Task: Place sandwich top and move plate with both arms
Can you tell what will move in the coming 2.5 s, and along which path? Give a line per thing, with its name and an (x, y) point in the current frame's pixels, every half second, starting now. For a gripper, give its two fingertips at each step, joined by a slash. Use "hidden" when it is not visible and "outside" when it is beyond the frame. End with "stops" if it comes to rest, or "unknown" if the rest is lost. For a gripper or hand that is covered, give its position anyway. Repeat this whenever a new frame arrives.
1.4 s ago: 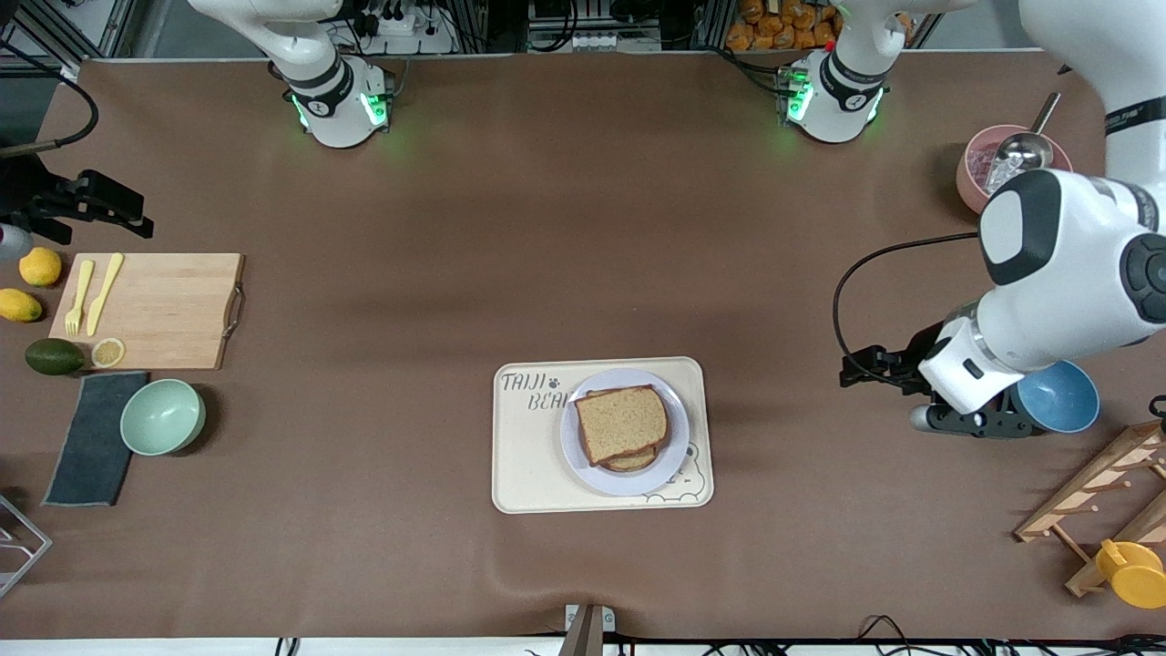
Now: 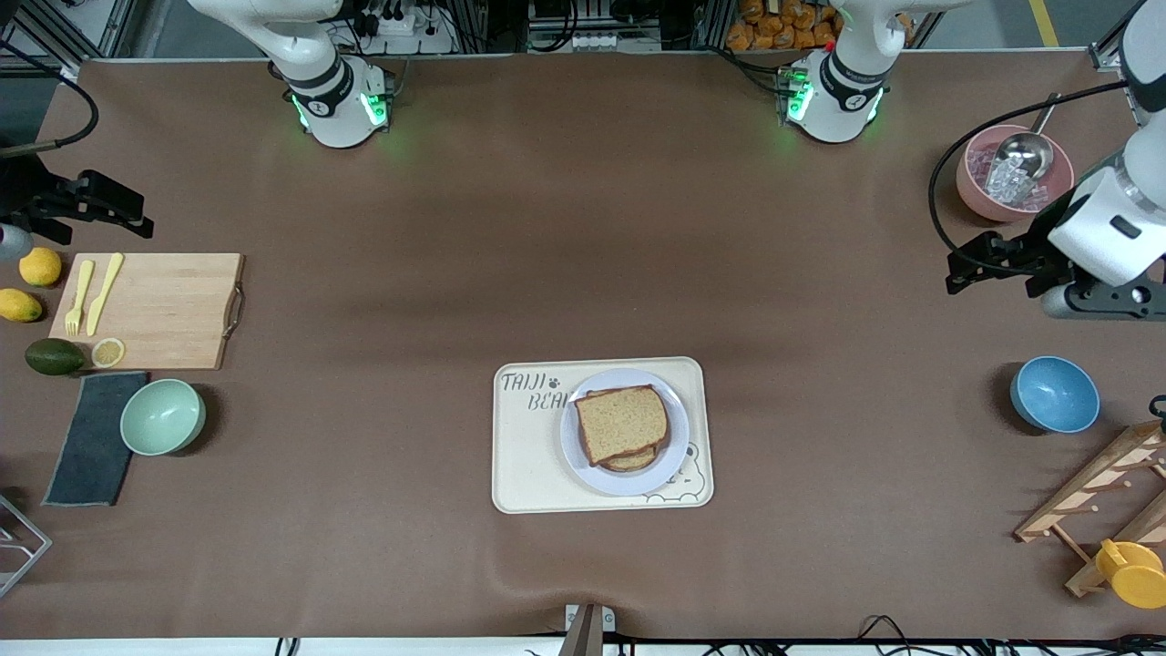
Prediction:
robot's left gripper: (952, 288)/(1025, 290) (971, 264)/(1046, 266) (995, 242)/(1072, 241) stops

